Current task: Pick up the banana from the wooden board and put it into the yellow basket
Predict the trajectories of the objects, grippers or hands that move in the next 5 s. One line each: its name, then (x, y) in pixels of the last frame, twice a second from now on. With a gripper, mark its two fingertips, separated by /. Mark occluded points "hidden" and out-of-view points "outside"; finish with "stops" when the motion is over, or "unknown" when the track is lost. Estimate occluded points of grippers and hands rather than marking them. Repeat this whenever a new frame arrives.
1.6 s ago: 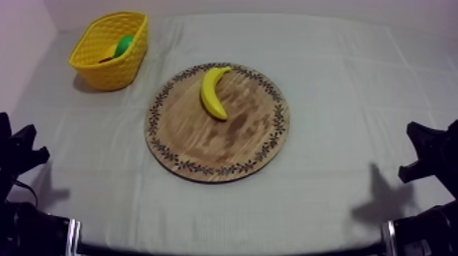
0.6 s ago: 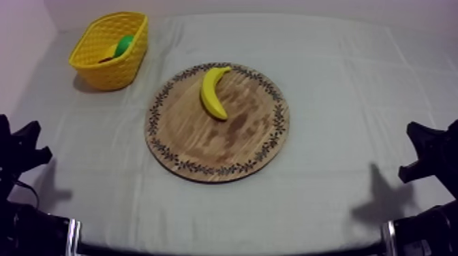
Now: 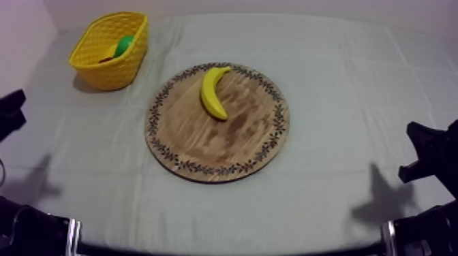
robot's left gripper: (20, 100)/(20, 100) (10, 17)/(10, 17) outside outside outside (205, 14)/(205, 14) (199, 24)/(210, 25) (174, 30)/(215, 34) (171, 61)/(209, 67) (177, 77)/(212, 83) (186, 87)/(219, 93)

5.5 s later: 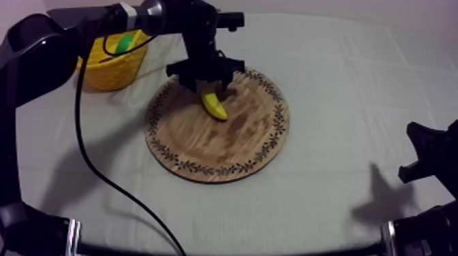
yellow banana: (212, 92) (209, 87) (193, 64) (177, 41) (108, 13) (75, 1) (89, 9) (105, 26) (113, 37) (115, 45) (115, 46)
robot's left gripper: (189, 86)/(218, 91) (197, 87)/(214, 91) (193, 77)/(209, 80) (161, 36)/(177, 38) (90, 4)/(106, 4) outside (80, 7)/(94, 7) (101, 24)/(113, 26) (105, 29)/(118, 30) (92, 28)/(119, 29) (73, 15)/(99, 14)

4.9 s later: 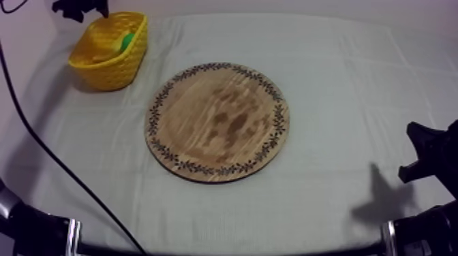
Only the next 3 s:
robot's left gripper: (77, 19)/(104, 18) (52, 5)/(71, 4) (25, 19)/(28, 19) (1, 57)/(2, 57) (1, 99)/(1, 99) (15, 118)/(15, 118) (30, 129)/(30, 129)

